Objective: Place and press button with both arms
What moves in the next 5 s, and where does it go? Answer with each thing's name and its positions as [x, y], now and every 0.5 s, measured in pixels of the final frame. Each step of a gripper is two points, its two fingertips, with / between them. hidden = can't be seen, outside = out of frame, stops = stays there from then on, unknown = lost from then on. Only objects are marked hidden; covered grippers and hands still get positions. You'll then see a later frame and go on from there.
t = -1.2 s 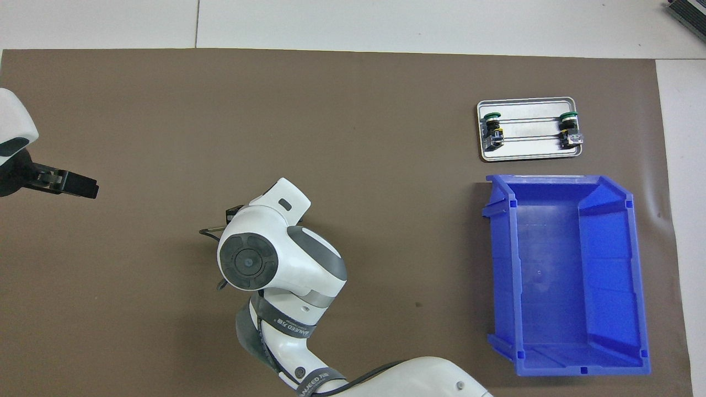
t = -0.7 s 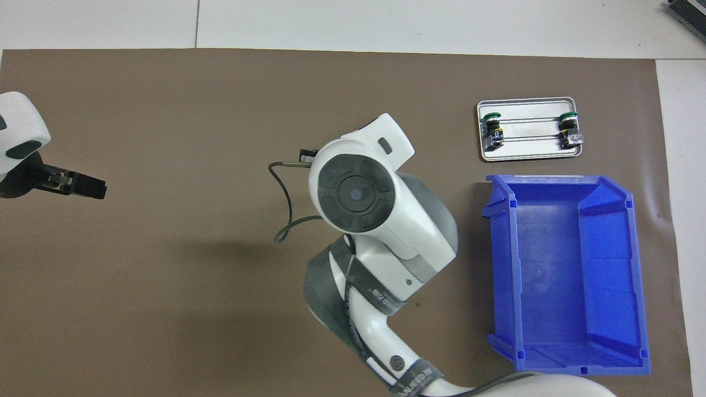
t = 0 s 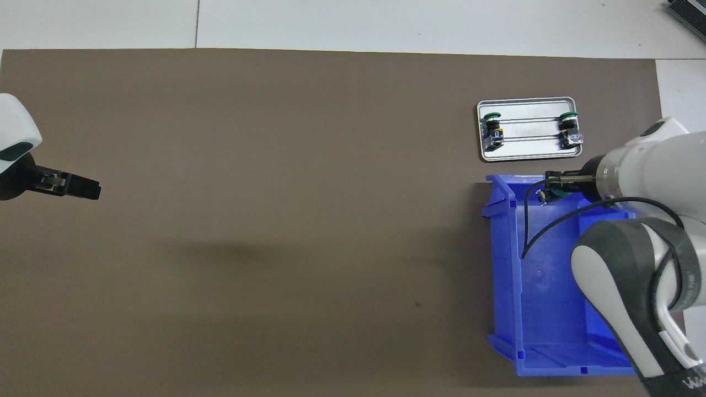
green push button: [554, 194] [558, 217] [550, 229] stops
robot's right gripper: [573, 188]/[551, 187] [570, 214]/[552, 213] [565, 222]/[547, 221] [563, 225]/[543, 224] [577, 220]/[538, 218] [606, 198]/[561, 195] [670, 191]/[615, 187] outside/[644, 192] [687, 204]/[625, 198] stops

